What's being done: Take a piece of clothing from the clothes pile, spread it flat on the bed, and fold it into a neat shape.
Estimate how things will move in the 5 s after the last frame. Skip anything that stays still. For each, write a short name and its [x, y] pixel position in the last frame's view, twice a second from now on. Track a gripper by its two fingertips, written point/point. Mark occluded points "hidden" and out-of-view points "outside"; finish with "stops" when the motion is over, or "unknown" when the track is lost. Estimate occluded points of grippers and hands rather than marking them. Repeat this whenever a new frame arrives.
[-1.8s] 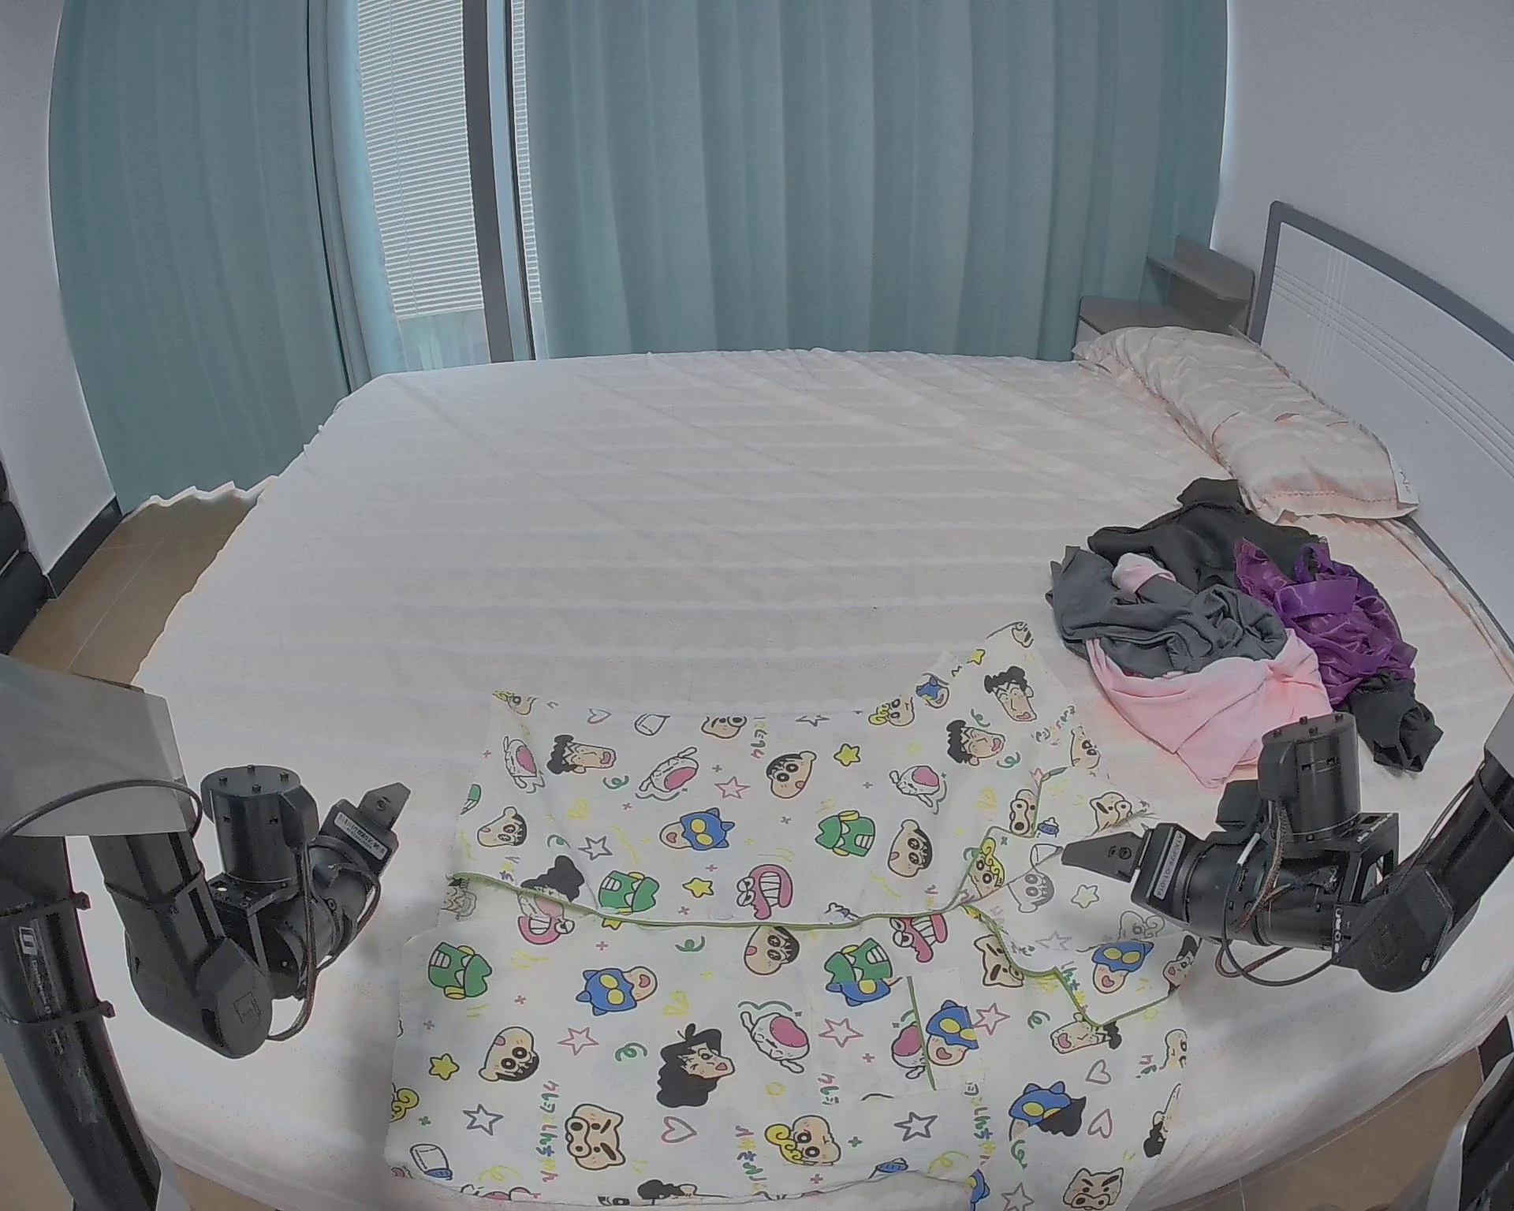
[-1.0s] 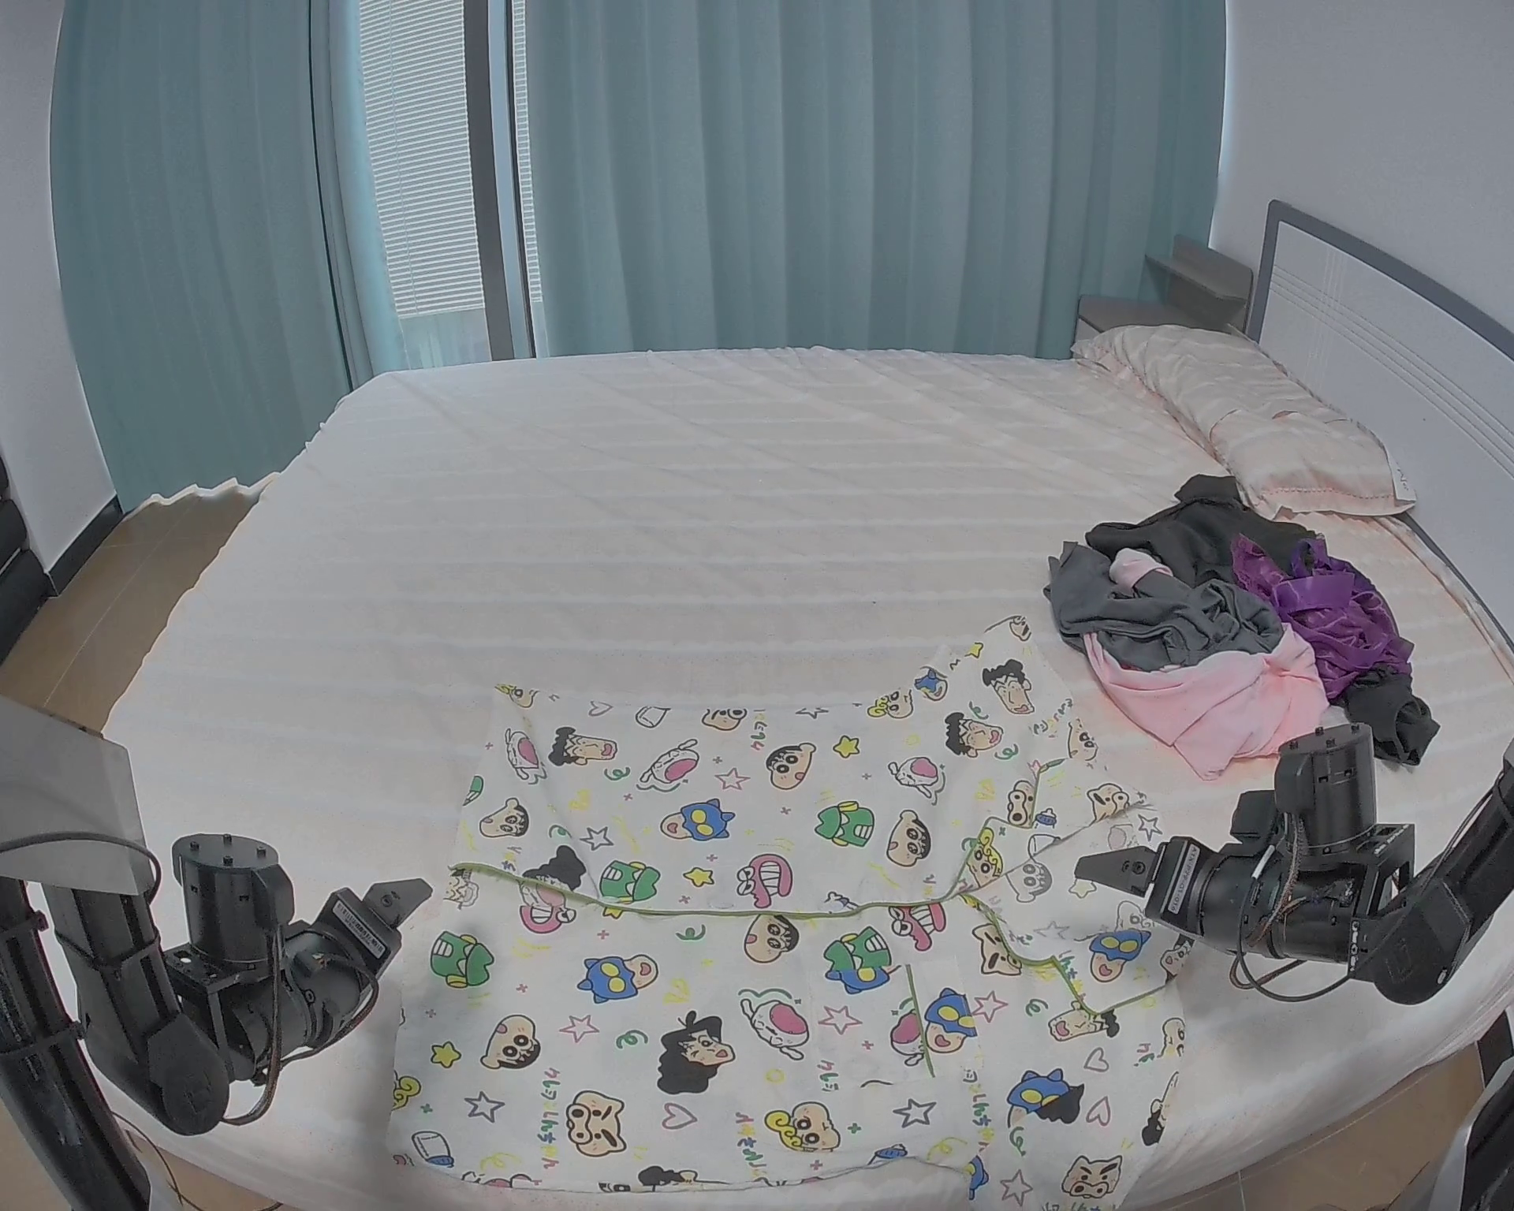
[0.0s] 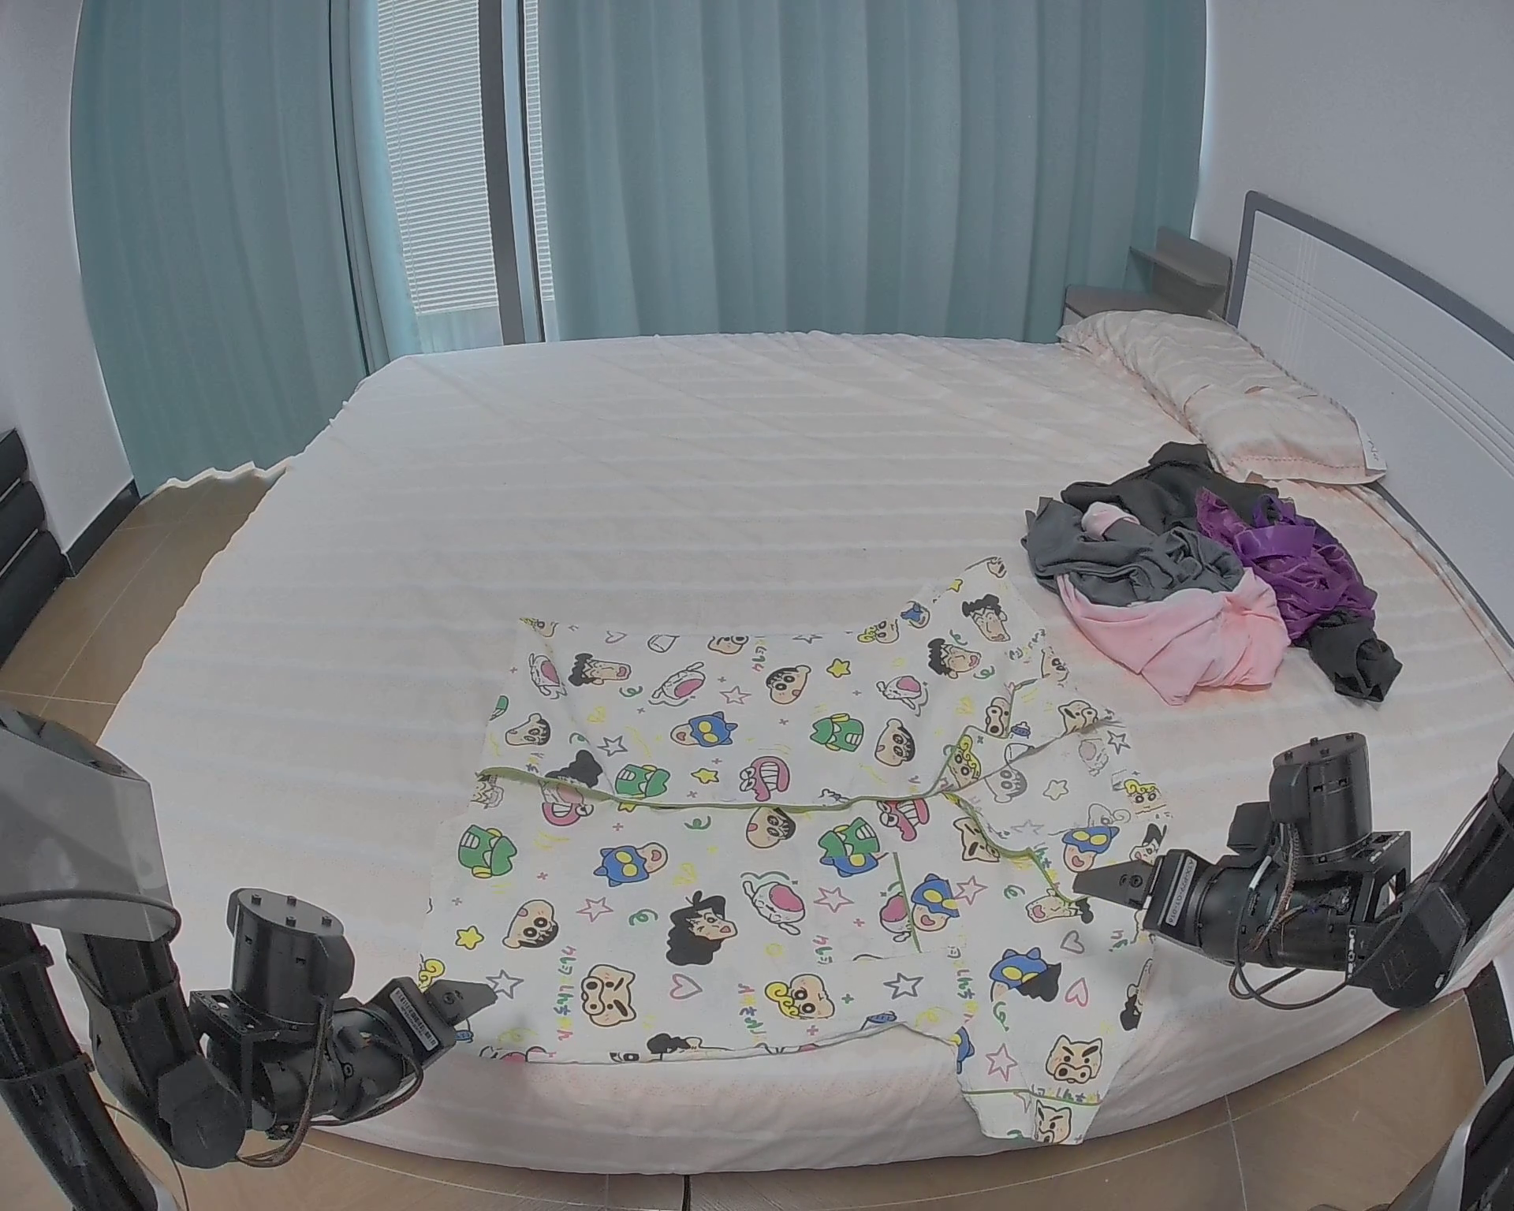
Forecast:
white cartoon-print pajama shirt: [811, 842] [811, 842] [811, 839] [811, 835] [811, 830] [811, 809] stops
robot's left gripper: [414, 1058]/[489, 996] [419, 1060]/[489, 990] [436, 1038]/[440, 1034] [430, 997]/[434, 992] [424, 973]/[427, 968] [425, 951]/[429, 947] [438, 935]/[442, 931] [443, 944]/[447, 940] stops
robot's right gripper: [1080, 880]/[1162, 919] [1078, 882]/[1159, 920] [1076, 887]/[1158, 925] [1088, 906]/[1173, 932] [1069, 918]/[1132, 937] [1103, 862]/[1108, 864] [1086, 819]/[1110, 828] [1088, 839]/[1166, 867] [1092, 967]/[1171, 981] [1061, 1017]/[1144, 1019] [1093, 1013]/[1101, 1013]

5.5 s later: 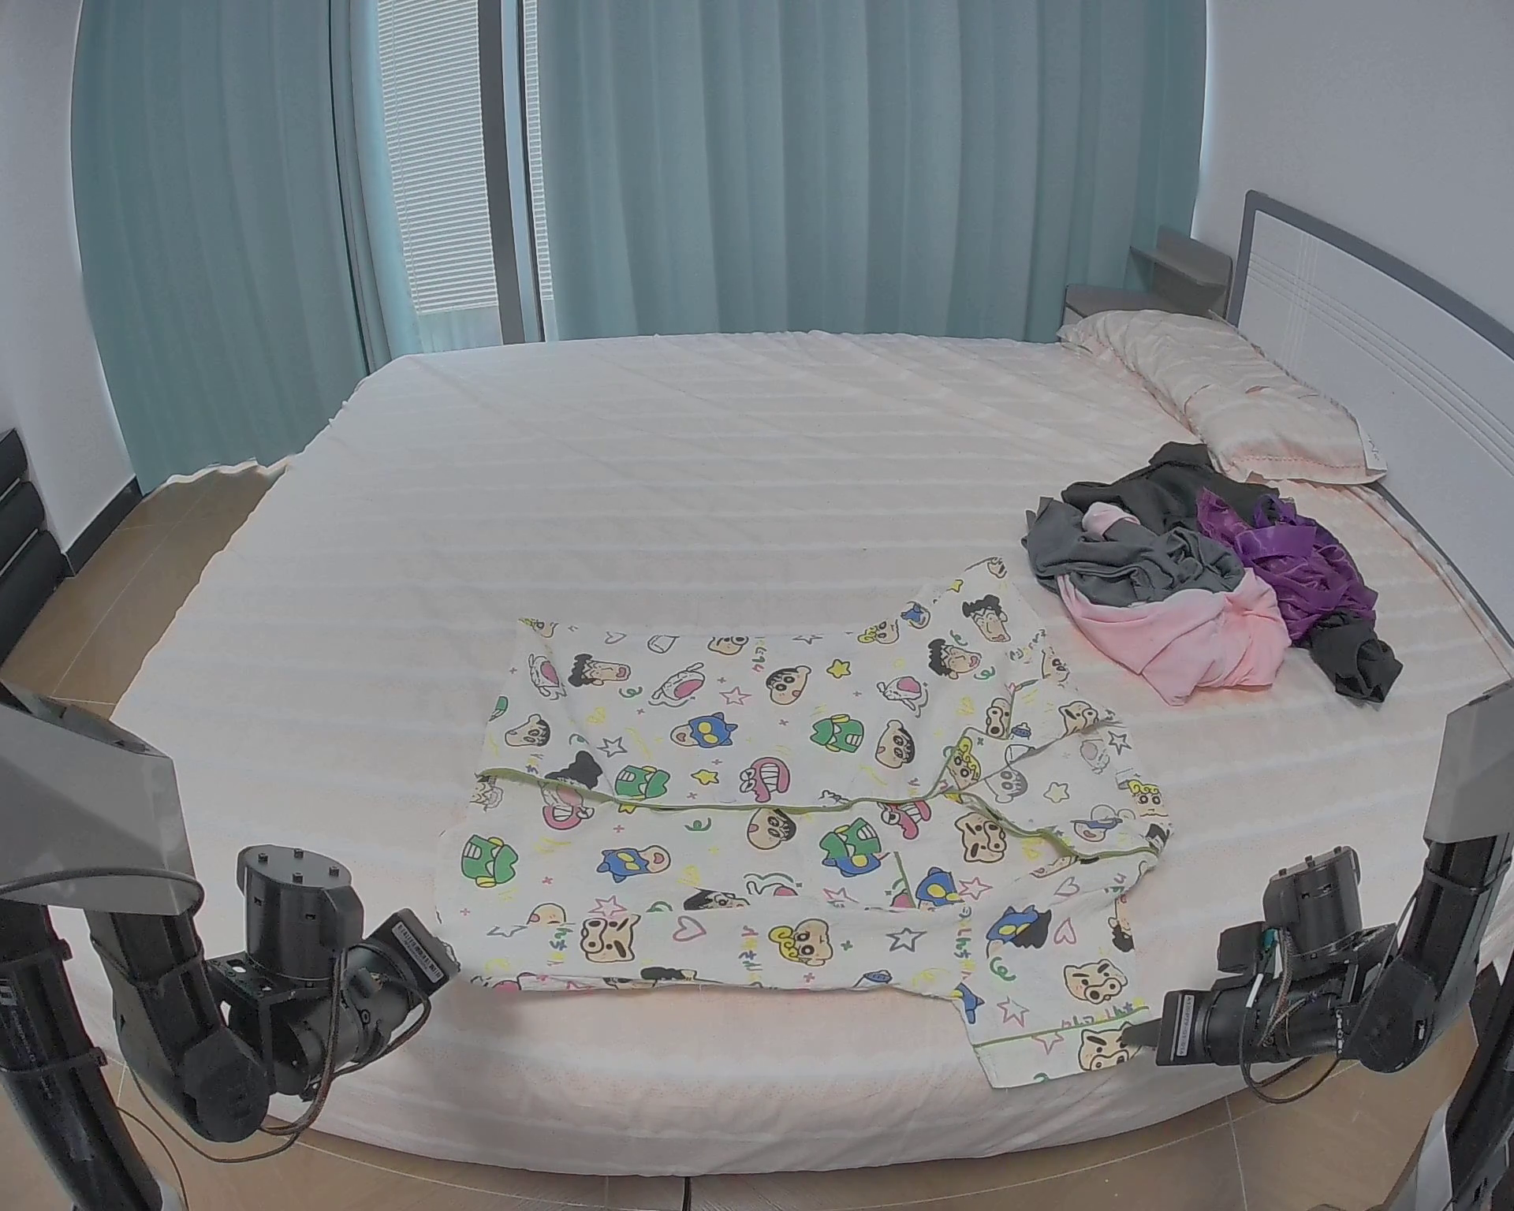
white cartoon-print pajama shirt: [816, 811] [814, 837] [814, 861] [814, 885] [816, 892] [816, 882] [815, 862] [814, 835] [814, 816] stops
robot's left gripper: [433, 951]/[438, 947] [429, 1023]/[435, 1022] [424, 1077]/[430, 1077] [427, 1123]/[434, 1124] [430, 1134]/[437, 1135] [417, 1073]/[424, 1073] [428, 988]/[434, 986] [436, 896]/[440, 891] [437, 849]/[441, 844] [453, 824]/[457, 819] [463, 816]/[466, 811]
robot's right gripper: [1128, 1033]/[1132, 1033] [1153, 1064]/[1158, 1063] [1169, 1104]/[1174, 1102] [1181, 1130]/[1186, 1128] [1185, 1140]/[1190, 1138] [1189, 1096]/[1193, 1094] [1184, 990]/[1188, 990] [1171, 867]/[1175, 869] [1153, 812]/[1158, 814] [1132, 791]/[1136, 793] [1112, 779]/[1117, 782]

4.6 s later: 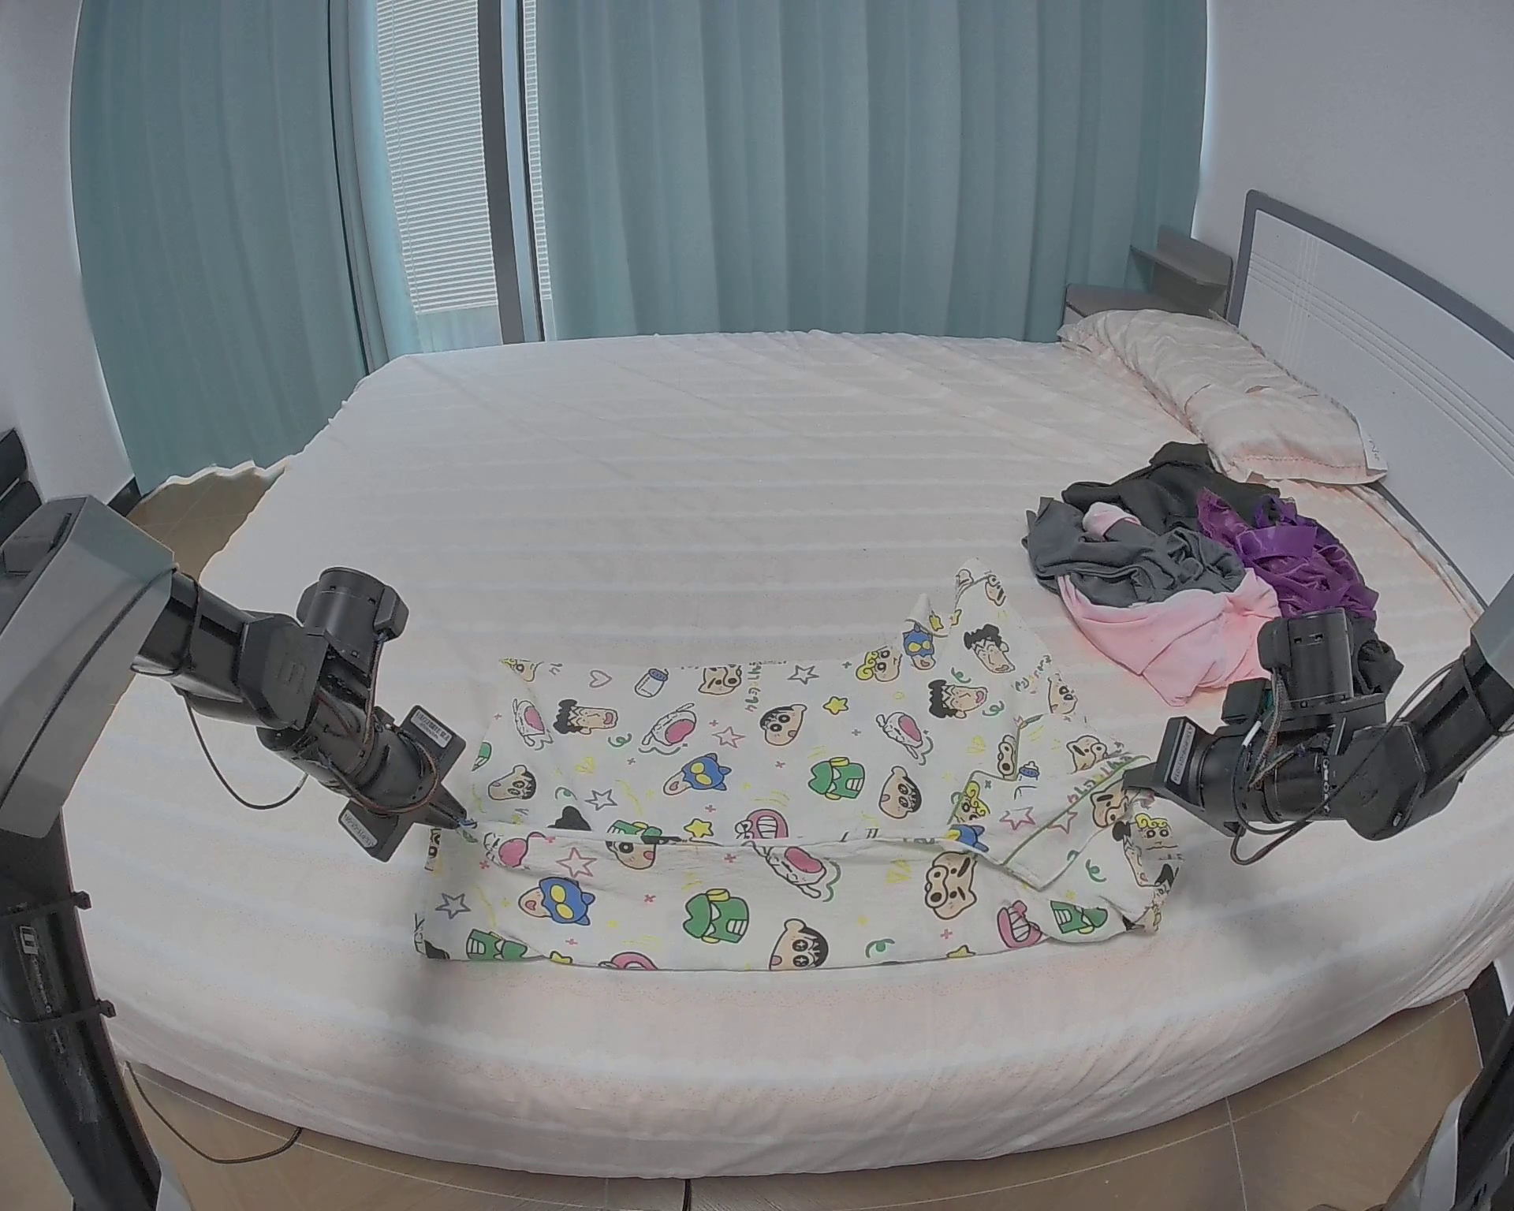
robot's left gripper: [455, 821]/[459, 816] [465, 815]/[469, 810] [486, 810]/[491, 803] [438, 850]/[496, 761] [403, 860]/[443, 750] [400, 859]/[439, 745] [405, 864]/[445, 750] [426, 886]/[471, 773] [438, 894]/[485, 781] [447, 897]/[493, 785] [449, 903]/[497, 792]
robot's right gripper: [1127, 780]/[1132, 783] [1110, 782]/[1115, 784] [1105, 783]/[1111, 787] [1087, 728]/[1149, 801] [1076, 730]/[1137, 813] [1043, 750]/[1107, 824] [1070, 786]/[1097, 812] [1097, 786]/[1101, 790] [1100, 780]/[1105, 784] [1102, 777]/[1108, 780] [1123, 854]/[1129, 856]

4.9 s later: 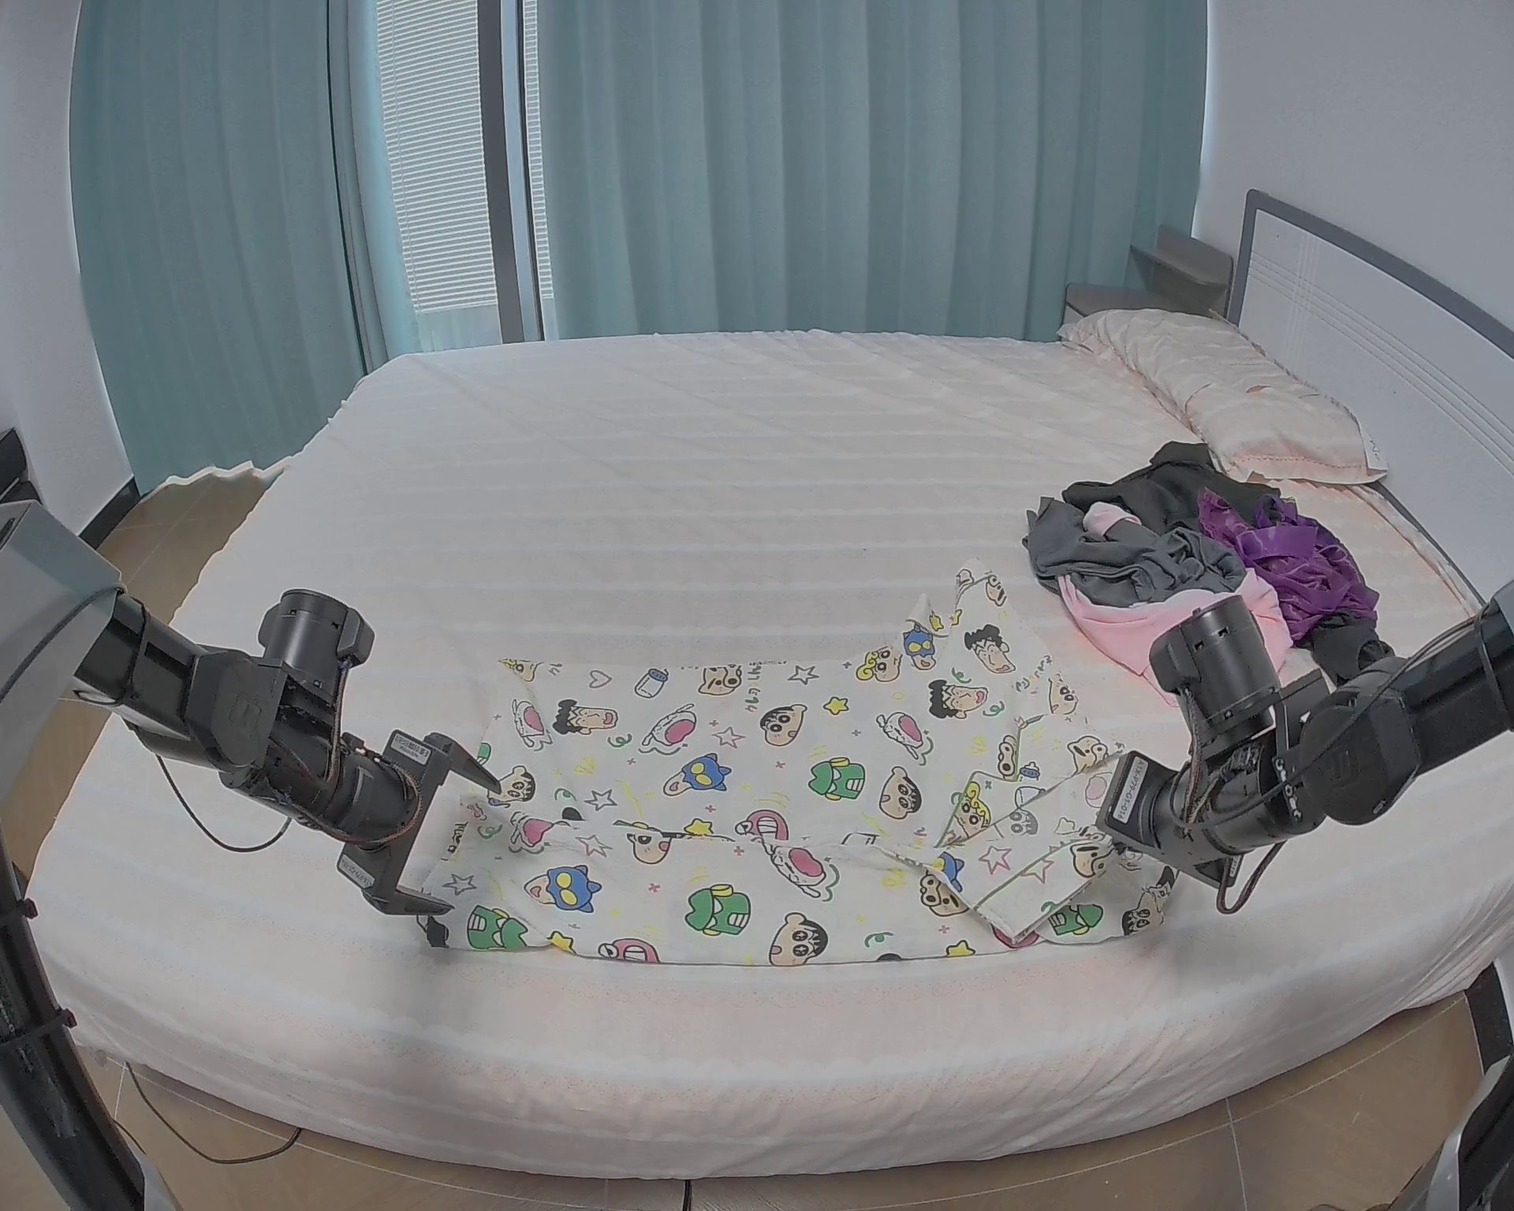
robot's right gripper: [1120, 839]/[1126, 842] [1075, 880]/[1175, 916] [998, 837]/[1105, 883] [833, 830]/[940, 882] [812, 822]/[913, 870] [806, 799]/[904, 847] [812, 785]/[912, 836] [953, 816]/[1049, 863] [1007, 861]/[1097, 905] [1035, 883]/[1123, 929] [1069, 867]/[1148, 928]

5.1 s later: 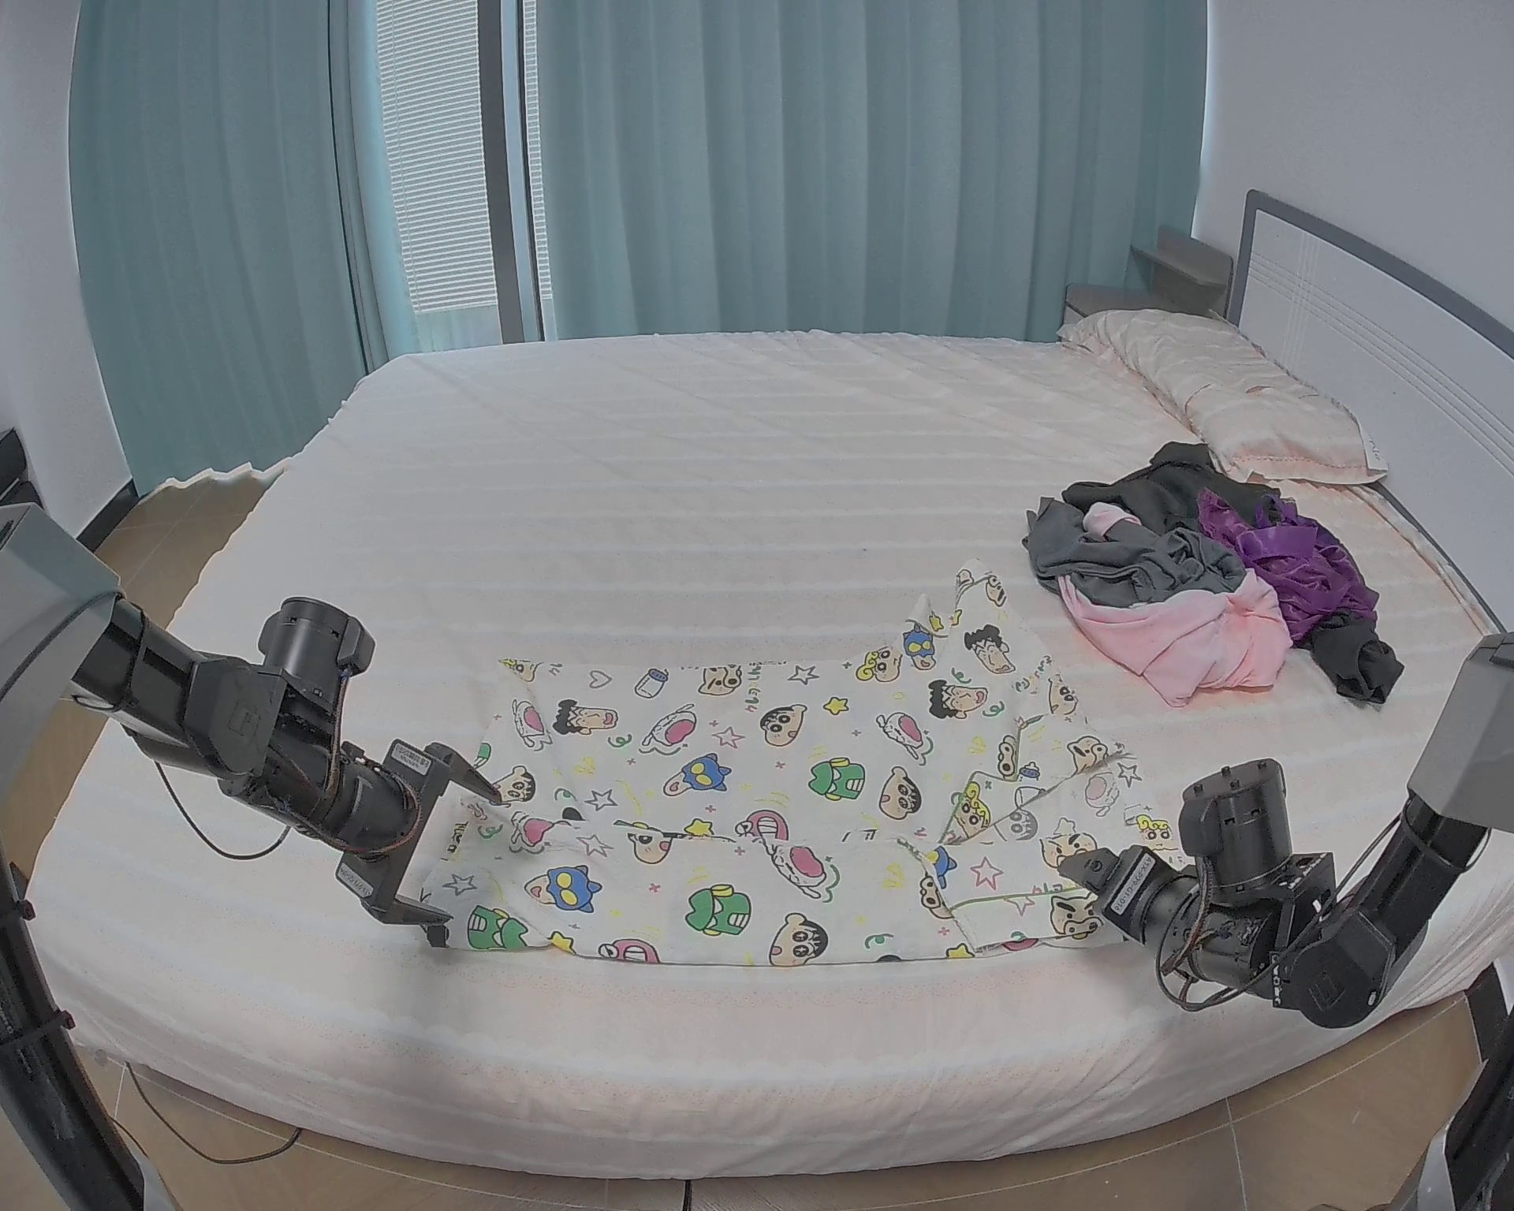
white cartoon-print pajama shirt: [814, 807] [814, 807] [814, 807] [814, 807] [814, 808] [814, 814] [814, 856] [816, 882] [802, 896] [788, 911] [785, 913]
robot's left gripper: [448, 913]/[498, 802] [447, 912]/[497, 801] [447, 913]/[497, 802] [447, 913]/[497, 802] [445, 915]/[501, 806] [448, 905]/[500, 793] [452, 911]/[505, 799] [452, 912]/[506, 801] [455, 916]/[509, 805] [438, 874]/[494, 766] [405, 740]/[480, 666]
robot's right gripper: [1069, 865]/[1147, 927] [1100, 875]/[1144, 912] [1130, 911]/[1134, 915] [1122, 918]/[1149, 939] [1105, 842]/[1184, 900] [1085, 824]/[1164, 884] stops

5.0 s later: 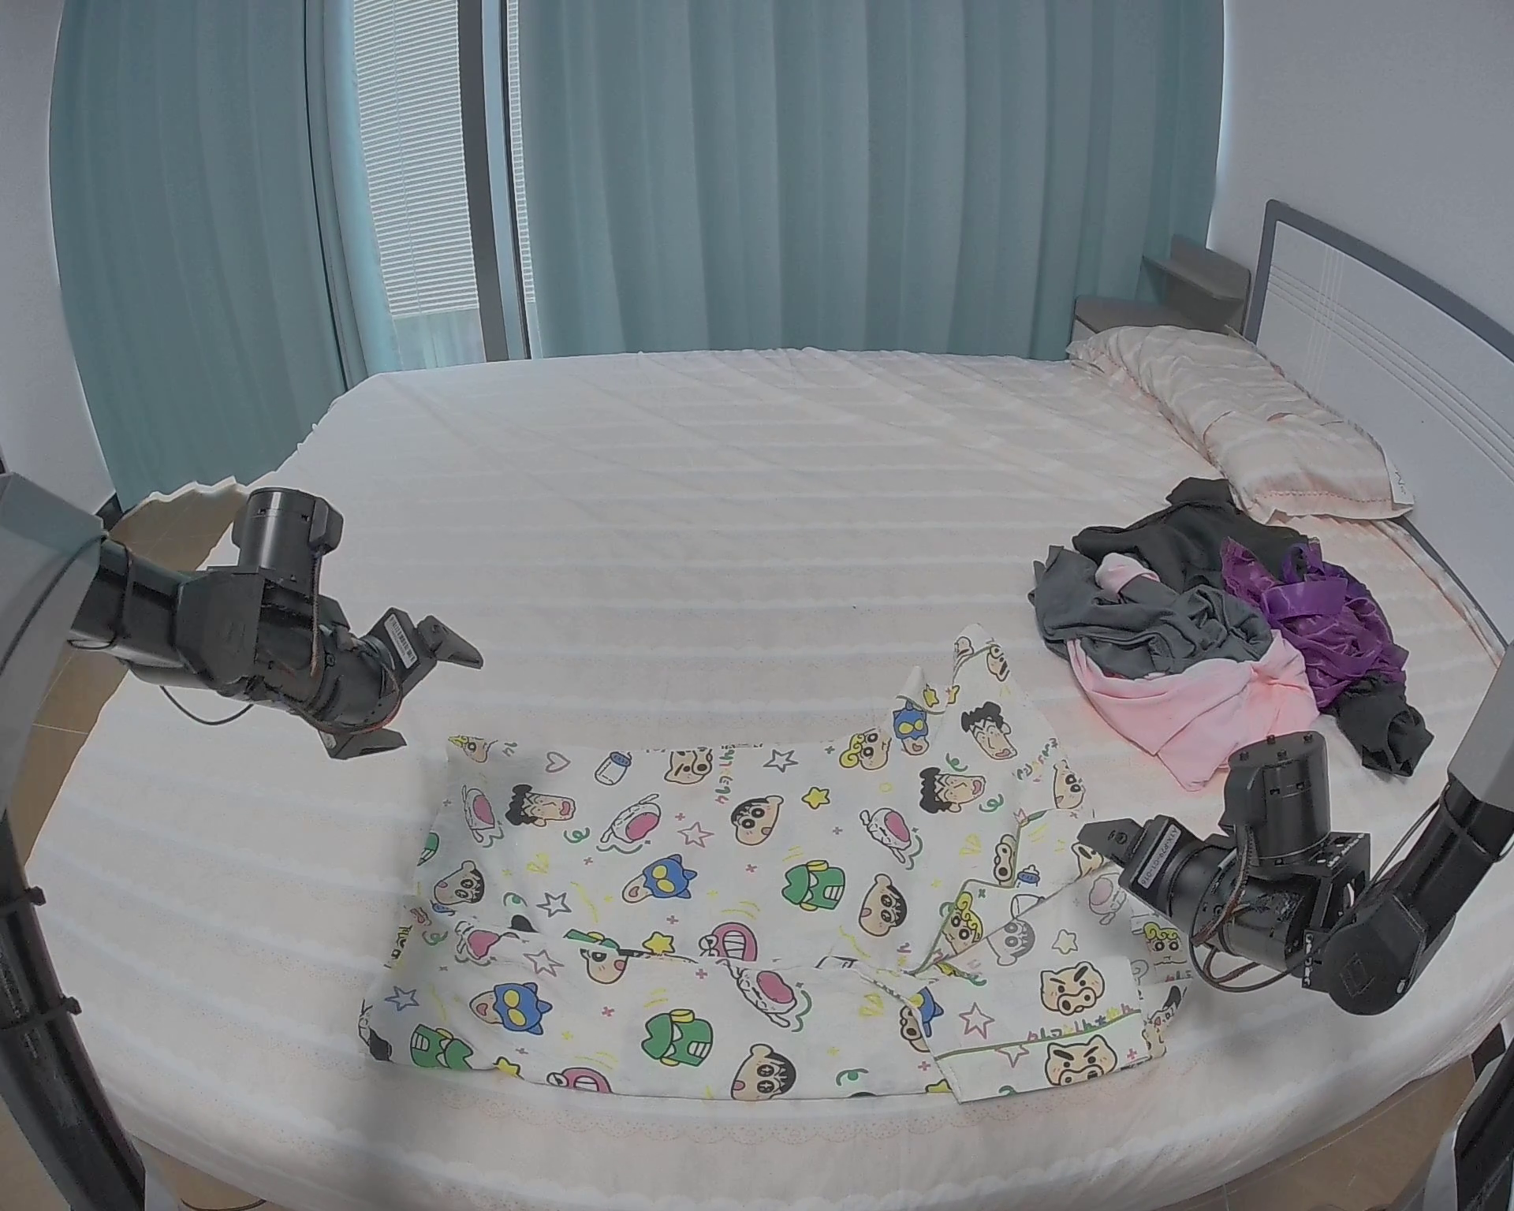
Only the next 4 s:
robot's left gripper: [405, 740]/[480, 666] [417, 801]/[492, 756] [415, 842]/[481, 807] [438, 851]/[445, 848] [408, 857]/[412, 855] [405, 852]/[415, 847] [388, 805]/[455, 759] [428, 772]/[487, 727] [445, 743]/[449, 740]
robot's right gripper: [1087, 833]/[1165, 891] [1081, 852]/[1160, 907] [1079, 861]/[1157, 916] [1078, 865]/[1157, 919] [1078, 867]/[1157, 921] [1077, 868]/[1156, 922] [1072, 875]/[1152, 928] [1067, 881]/[1148, 933] [1061, 888]/[1143, 938]

